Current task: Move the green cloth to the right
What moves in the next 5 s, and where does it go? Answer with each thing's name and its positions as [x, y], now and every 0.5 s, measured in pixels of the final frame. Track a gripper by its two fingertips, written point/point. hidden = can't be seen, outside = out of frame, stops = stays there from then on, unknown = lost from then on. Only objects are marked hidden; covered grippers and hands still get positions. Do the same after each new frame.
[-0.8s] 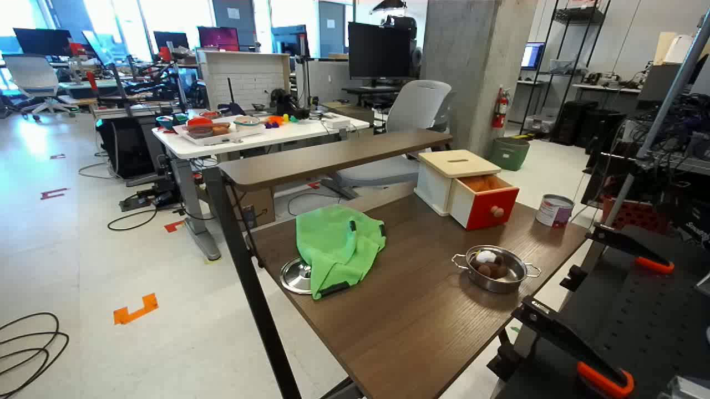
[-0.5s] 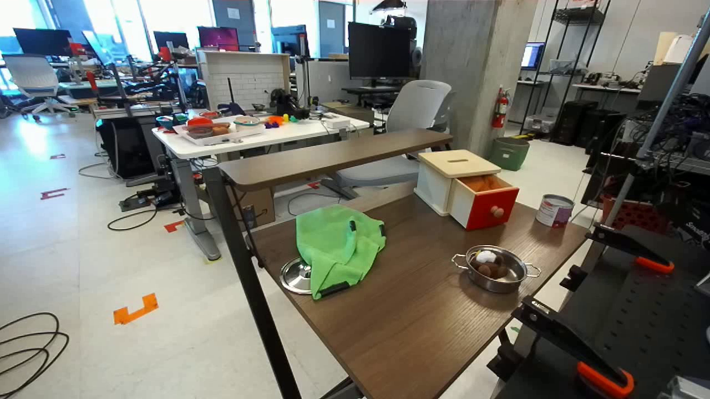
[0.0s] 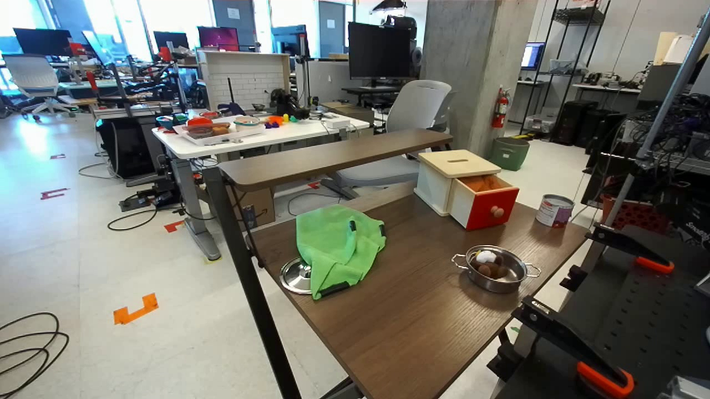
green cloth: [337, 248] [337, 248] [337, 248] [337, 248] [337, 248] [337, 248] [338, 250] [346, 250] [364, 244] [389, 241] [416, 246]
round metal lid: [306, 275] [306, 275] [306, 275] [306, 275] [306, 275] [306, 275] [306, 275] [311, 272] [326, 263] [351, 260] [351, 262]
gripper: outside [606, 28]/[603, 26] [500, 121]/[479, 130] [418, 160]/[383, 170] [370, 185]/[332, 194] [355, 211]/[316, 221] [349, 230]/[312, 241] [353, 241]/[317, 252] [376, 241]/[341, 254] [402, 244]/[369, 258] [429, 244]/[397, 261]

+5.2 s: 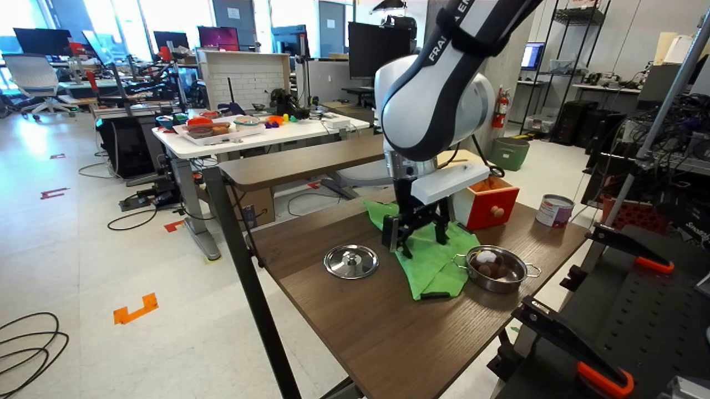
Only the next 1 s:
gripper: [441, 243]/[409, 262] [458, 238]/[425, 258] [470, 193]/[436, 213]

